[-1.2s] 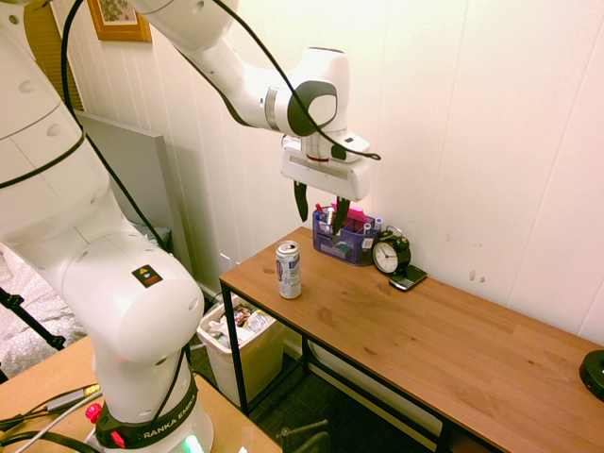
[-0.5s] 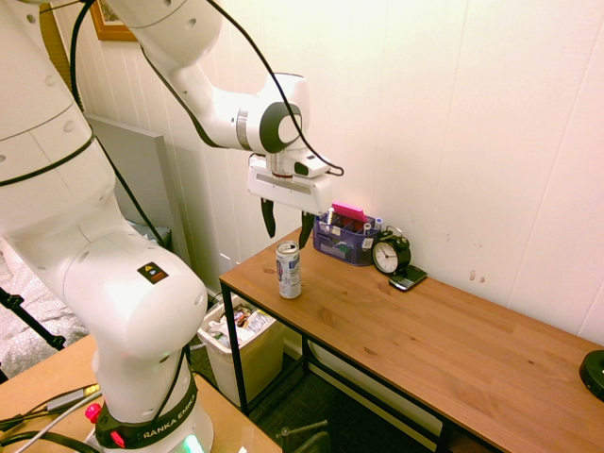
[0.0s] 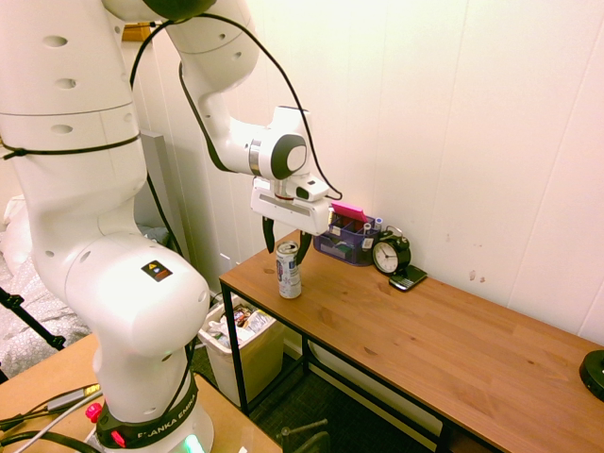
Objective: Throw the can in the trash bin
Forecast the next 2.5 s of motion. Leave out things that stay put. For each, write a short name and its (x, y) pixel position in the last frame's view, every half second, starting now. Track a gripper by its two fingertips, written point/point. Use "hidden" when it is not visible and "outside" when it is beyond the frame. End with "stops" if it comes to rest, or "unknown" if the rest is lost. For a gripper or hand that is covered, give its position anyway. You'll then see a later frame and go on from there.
white and blue drink can: (289, 270) (289, 270) (289, 270) (278, 260) (252, 244) (220, 228)
gripper: (300, 264)/(274, 253) (303, 262)/(278, 252) (303, 267)/(280, 257) (296, 263)/(282, 258) (228, 229)/(216, 227) (207, 218)/(196, 217)

